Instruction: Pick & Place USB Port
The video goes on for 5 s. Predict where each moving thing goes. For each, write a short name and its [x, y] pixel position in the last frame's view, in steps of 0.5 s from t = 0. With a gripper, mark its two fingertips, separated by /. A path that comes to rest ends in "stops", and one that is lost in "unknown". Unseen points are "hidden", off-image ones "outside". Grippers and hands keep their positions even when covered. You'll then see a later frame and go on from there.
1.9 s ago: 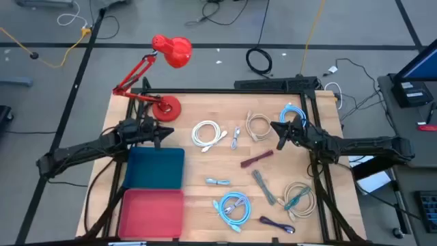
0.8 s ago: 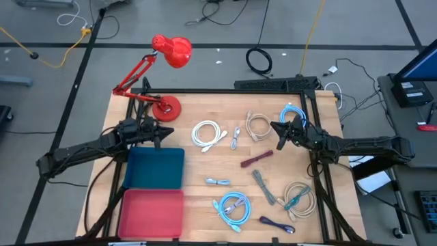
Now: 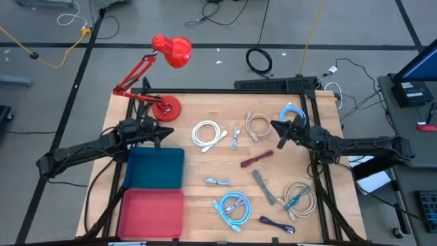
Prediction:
maroon bundled cable: [257, 159] [257, 159] [257, 159] [257, 159] [257, 159] [257, 159] [257, 159] [257, 159] [257, 159] [257, 159] [244, 151]
robot's left gripper: [174, 130]/[174, 131] [174, 130]/[174, 131] [173, 124]/[173, 124] [150, 96]/[149, 96] [165, 95]/[164, 96] [200, 121]/[201, 122] [195, 121]/[195, 122] [195, 124]/[196, 125] [197, 130]/[197, 131] stops
robot's right gripper: [270, 124]/[271, 124] [281, 107]/[281, 107] [311, 90]/[310, 90] [313, 86]/[312, 86] [310, 86]/[309, 86] [271, 110]/[271, 109] [259, 145]/[259, 144] [266, 170]/[266, 167] [265, 162]/[264, 153] [267, 158]/[266, 151] [260, 156]/[261, 156]

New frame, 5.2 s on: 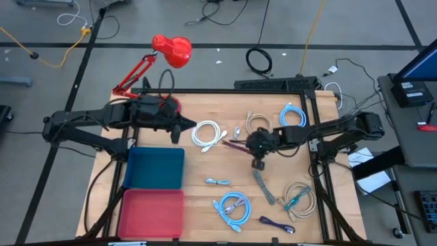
maroon bundled cable: [239, 148] [232, 133] [225, 117] [221, 111] [221, 111] [216, 115] [209, 121] [177, 153] [159, 200] [154, 219] [163, 220]
robot's left gripper: [196, 122]/[196, 123] [196, 115]/[197, 115] [208, 117]/[208, 117] [215, 111]/[212, 116] [222, 107]/[218, 113] [222, 107]/[219, 112] [220, 114]/[219, 114] [183, 155]/[183, 156] [167, 205]/[167, 206] [157, 217]/[157, 218] [170, 215]/[171, 217]
robot's right gripper: [247, 152]/[247, 152] [226, 142]/[226, 142] [224, 126]/[225, 126] [225, 124]/[225, 123] [223, 125]/[223, 125] [216, 130]/[216, 130] [215, 132]/[215, 130] [239, 144]/[235, 138] [254, 152]/[250, 146] [255, 166]/[251, 160] [251, 170]/[248, 164]

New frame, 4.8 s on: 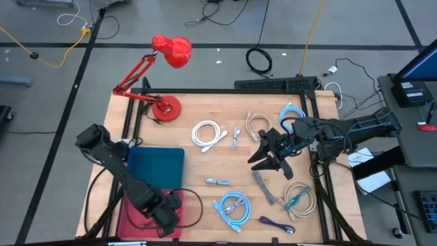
blue coiled cable: [293, 119] [293, 119] [293, 119] [293, 119] [293, 119] [293, 119] [293, 119] [293, 119] [292, 119] [294, 126] [272, 106]
robot's left gripper: [165, 215]/[165, 217] [166, 215]/[167, 218] [168, 214]/[169, 217] [184, 145]/[185, 146] [204, 137]/[206, 139] [208, 139]/[210, 142] [201, 145]/[202, 149] [198, 154]/[199, 158] [196, 157]/[196, 161] [194, 151]/[194, 155] [193, 144]/[194, 148]
robot's right gripper: [252, 169]/[248, 164] [251, 169]/[248, 164] [251, 169]/[248, 164] [252, 167]/[249, 162] [270, 159]/[263, 153] [276, 114]/[279, 111] [280, 128]/[287, 121] [279, 131]/[287, 123] [284, 134]/[293, 128] [288, 138]/[289, 138] [262, 108]/[262, 108]

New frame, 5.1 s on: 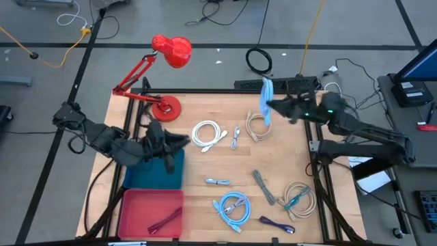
blue coiled cable: [266, 100] [253, 117] [243, 129] [237, 128] [226, 131] [225, 130] [211, 150] [191, 172] [184, 160] [180, 151] [170, 157]
robot's left gripper: [188, 134]/[190, 138] [194, 117]/[192, 118] [221, 122]/[217, 124] [228, 121]/[218, 124] [227, 121]/[218, 125] [223, 126]/[221, 126] [221, 150]/[220, 151] [173, 177]/[175, 176] [174, 159]/[175, 159] [172, 154]/[172, 154] [149, 158]/[150, 159]
robot's right gripper: [265, 102]/[265, 102] [274, 123]/[273, 122] [255, 136]/[254, 135] [250, 138]/[248, 136] [236, 139]/[235, 138] [240, 133]/[237, 131] [273, 131]/[258, 122] [291, 151]/[277, 141] [287, 169]/[273, 159] [280, 168]/[269, 159] [279, 167]/[268, 158]

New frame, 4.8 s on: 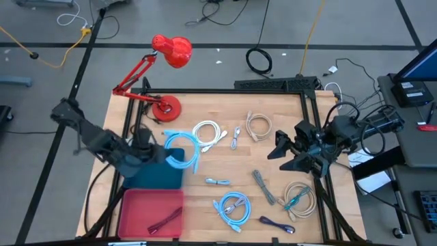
blue coiled cable: [182, 150] [154, 166] [159, 165] [164, 163] [167, 164] [168, 167] stops
robot's left gripper: [173, 152]/[174, 152] [147, 164]/[149, 165] [149, 163]/[151, 163] [157, 162]/[158, 162] [161, 165]/[162, 165] [163, 171]/[165, 171] [156, 170]/[165, 171] [148, 162]/[160, 165] [200, 127]/[207, 132] [220, 143]/[224, 151] [211, 152]/[215, 163]
robot's right gripper: [279, 167]/[268, 158] [277, 168]/[266, 159] [275, 169]/[264, 160] [275, 170]/[264, 160] [275, 170]/[264, 161] [276, 169]/[265, 160] [277, 168]/[265, 160] [277, 168]/[266, 159] [277, 168]/[265, 159] [300, 166]/[281, 156] [255, 153]/[259, 145]

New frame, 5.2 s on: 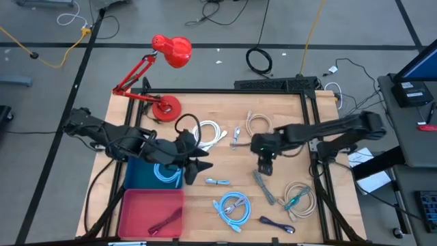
beige coiled cable: [259, 126] [259, 126] [259, 126] [259, 127] [259, 127] [259, 128] [256, 133] [248, 146] [240, 148] [232, 150] [214, 147]
robot's left gripper: [209, 155]/[213, 165] [206, 160]/[209, 171] [201, 161]/[206, 171] [200, 162]/[205, 172] [198, 164]/[203, 174] [185, 146]/[193, 150] [202, 160]/[205, 159] [221, 151]/[225, 148] [227, 147]/[234, 144] [232, 153]/[233, 153] [209, 149]/[210, 149]
robot's right gripper: [258, 166]/[259, 159] [259, 153]/[259, 146] [264, 132]/[263, 125] [262, 138]/[261, 131] [262, 146]/[261, 141] [254, 142]/[254, 141] [251, 148]/[251, 147] [243, 163]/[243, 161] [236, 168]/[237, 167] [235, 169]/[235, 168] [238, 186]/[234, 178]

